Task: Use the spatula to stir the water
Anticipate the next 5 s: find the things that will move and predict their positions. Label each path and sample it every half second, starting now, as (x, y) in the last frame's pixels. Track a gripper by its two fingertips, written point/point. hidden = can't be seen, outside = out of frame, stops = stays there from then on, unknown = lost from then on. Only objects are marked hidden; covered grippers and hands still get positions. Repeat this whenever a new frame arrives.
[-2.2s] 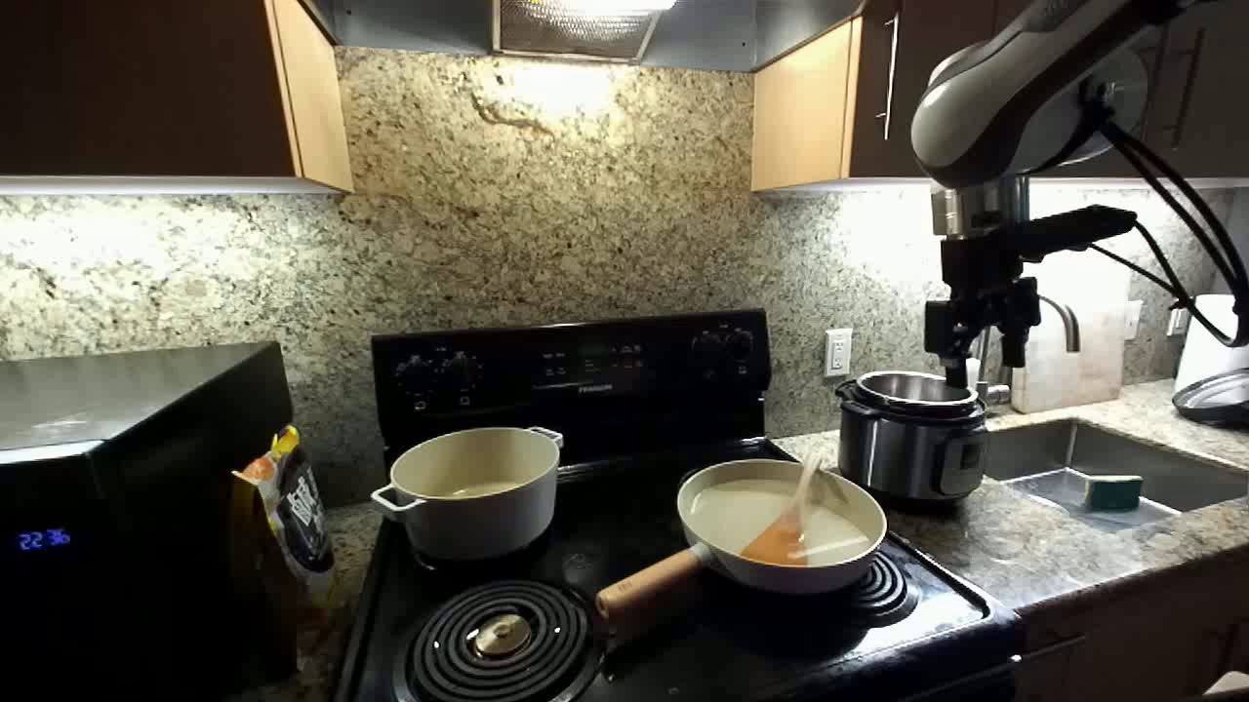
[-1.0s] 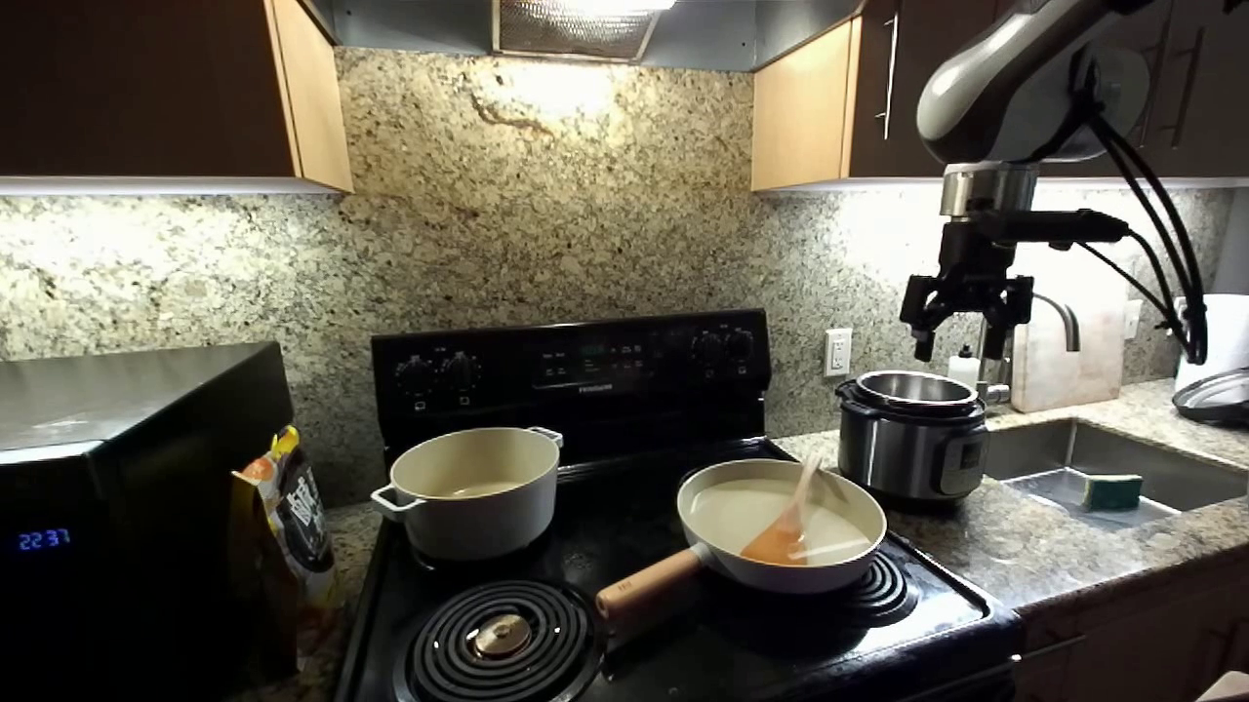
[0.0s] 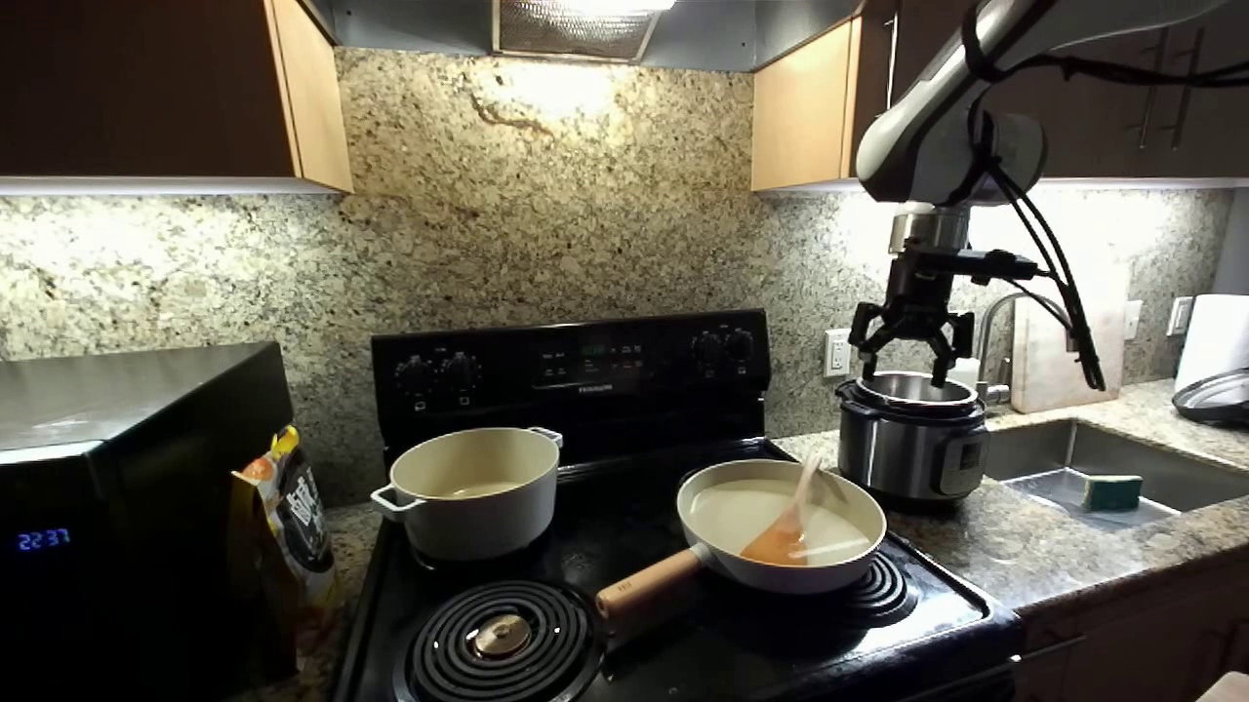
wooden spatula: (784, 523) (784, 523) (784, 523) (784, 523) (784, 523) (784, 523) (784, 523) (784, 523) (793, 524) (811, 521) (827, 507)
gripper: (935, 387)/(871, 382) (860, 418)/(801, 411) (868, 438)/(812, 433) (855, 449)/(800, 445) (848, 449)/(795, 443) (845, 458)/(792, 452) (847, 465)/(794, 461) (832, 464)/(800, 461) (824, 464)/(809, 463) (840, 452)/(825, 453) (835, 425)/(820, 428)

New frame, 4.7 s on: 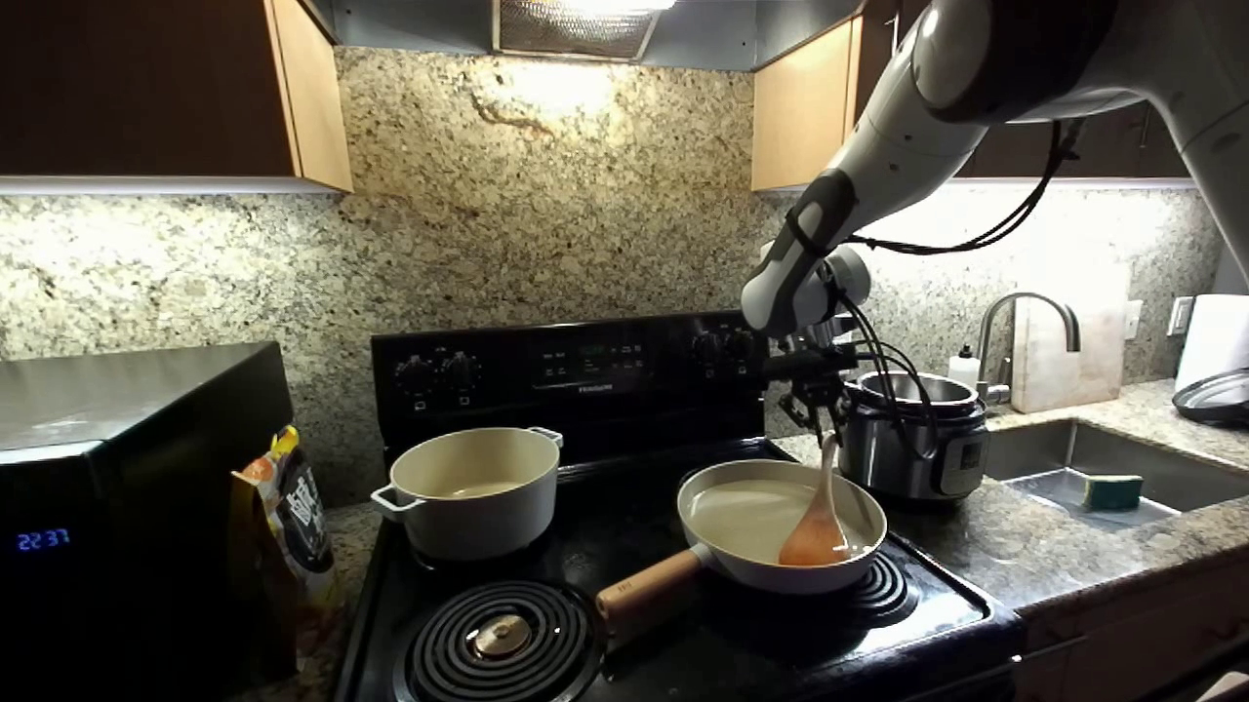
wooden spatula: (818, 519) (832, 500) (809, 482) (786, 467) (770, 469) (773, 492) (791, 489) (795, 465) (776, 470) (782, 496) (803, 506)
gripper: (840, 445)/(825, 446) (835, 414)/(820, 417) (829, 386)/(815, 388) (803, 370)/(790, 371) (790, 369)/(776, 371) (781, 398)/(768, 400) (806, 389)/(792, 391) (815, 360)/(801, 362) (794, 366)/(781, 368) (774, 394)/(762, 398) (775, 417)/(762, 423)

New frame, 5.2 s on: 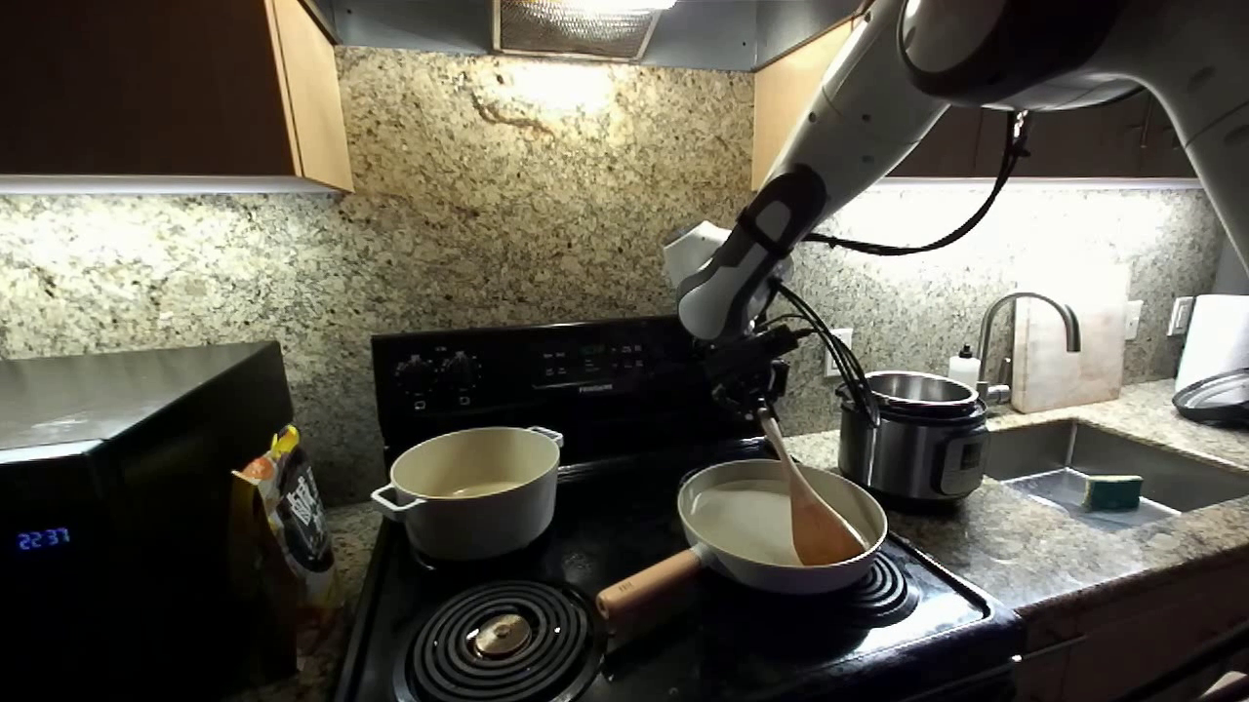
wooden spatula: (812, 509) (812, 509) (806, 509) (741, 504) (730, 482) (748, 481) (766, 480) (777, 485) (776, 488) (784, 479) (796, 480)
gripper: (775, 420)/(762, 426) (774, 419)/(761, 425) (771, 418)/(757, 424) (746, 419)/(733, 422) (771, 396)/(759, 397) (802, 388)/(790, 388) (832, 394)/(820, 393) (852, 397)/(839, 396) (841, 402)/(828, 401) (857, 381)/(846, 380) (877, 383)/(865, 382)

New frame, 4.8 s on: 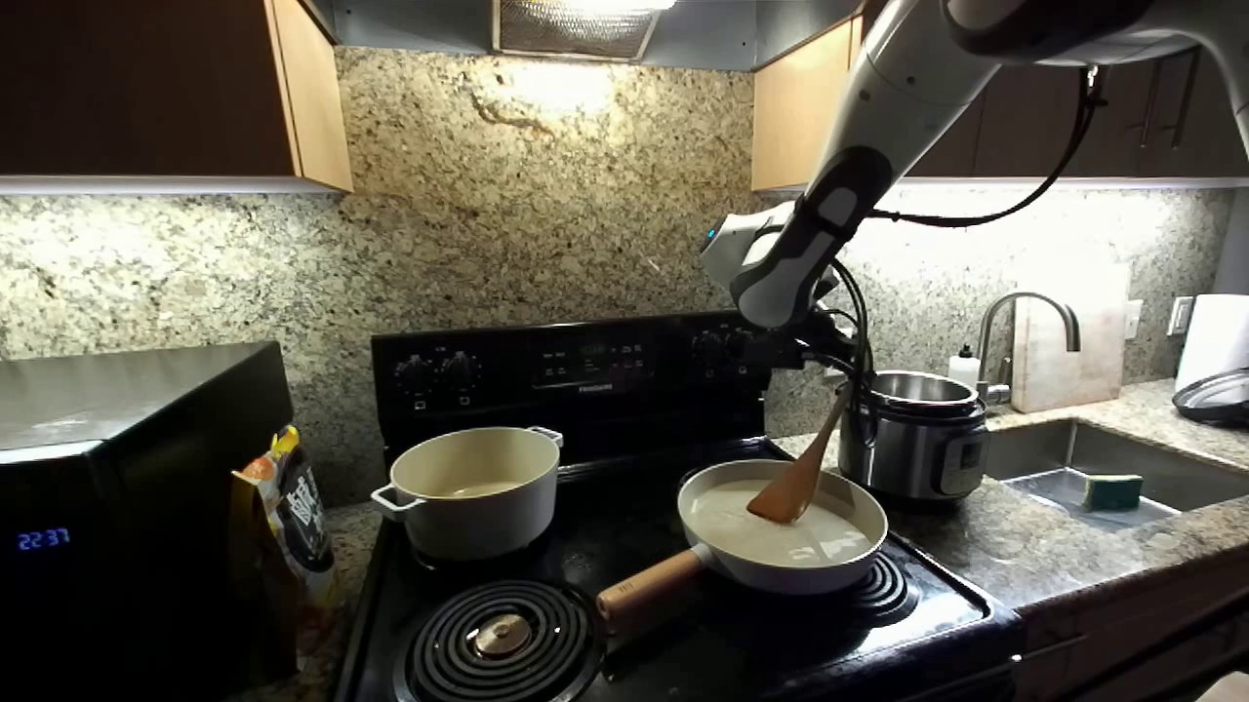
wooden spatula: (798, 474) (793, 490) (780, 490) (791, 480) (802, 487) (784, 500) (788, 487) (803, 486) (792, 499) (798, 494) (804, 489)
gripper: (871, 378)/(860, 376) (876, 397)/(864, 396) (859, 401)/(847, 400) (871, 382)/(861, 381) (889, 393)/(878, 392) (876, 412)/(865, 412) (866, 401)/(855, 401) (895, 404)/(885, 403) (894, 428)/(884, 428) (880, 425)/(869, 425) (899, 400)/(888, 401)

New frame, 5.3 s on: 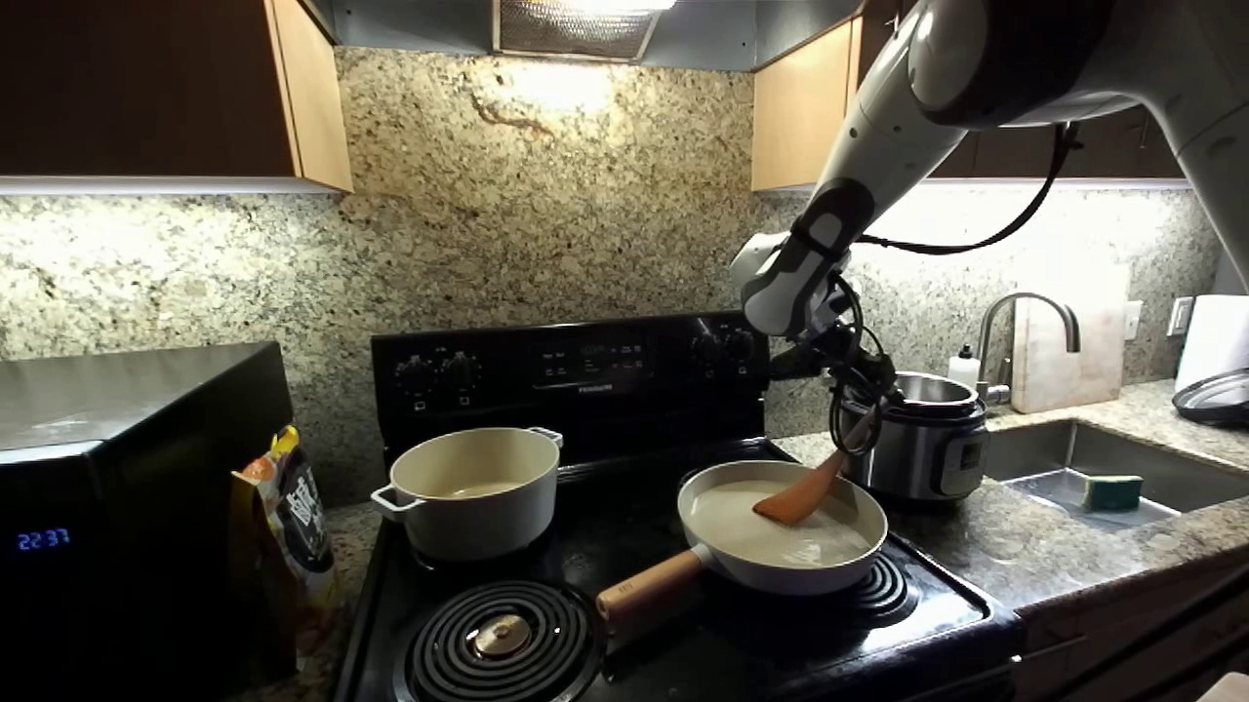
wooden spatula: (808, 486) (781, 497) (755, 509) (762, 504) (767, 492) (765, 491) (764, 509) (792, 513) (827, 495) (808, 472) (765, 475)
gripper: (900, 402)/(890, 402) (853, 416)/(843, 414) (847, 447)/(837, 445) (881, 437)/(870, 435) (888, 403)/(877, 402) (849, 405)/(839, 405) (837, 421)/(826, 422) (883, 426)/(871, 428) (921, 406)/(909, 407) (896, 382)/(886, 381) (851, 391)/(842, 390)

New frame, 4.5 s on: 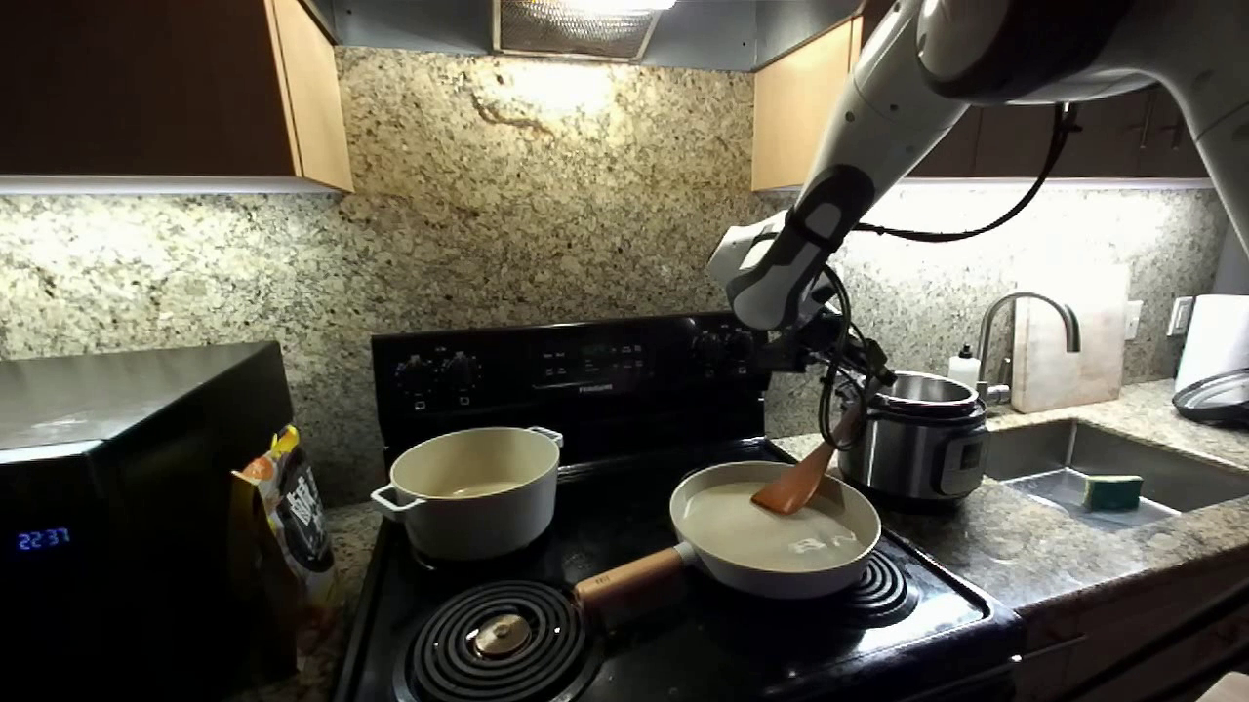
wooden spatula: (806, 470) (762, 475) (761, 494) (791, 504) (815, 493) (783, 482) (750, 487) (754, 500) (782, 502) (815, 495) (796, 470)
gripper: (893, 381)/(884, 380) (849, 392)/(840, 391) (839, 412)/(829, 412) (882, 417)/(870, 417) (912, 401)/(901, 400) (882, 380)/(873, 379) (834, 397)/(825, 397) (836, 414)/(826, 415) (875, 422)/(864, 423) (898, 392)/(886, 392) (875, 364)/(865, 365)

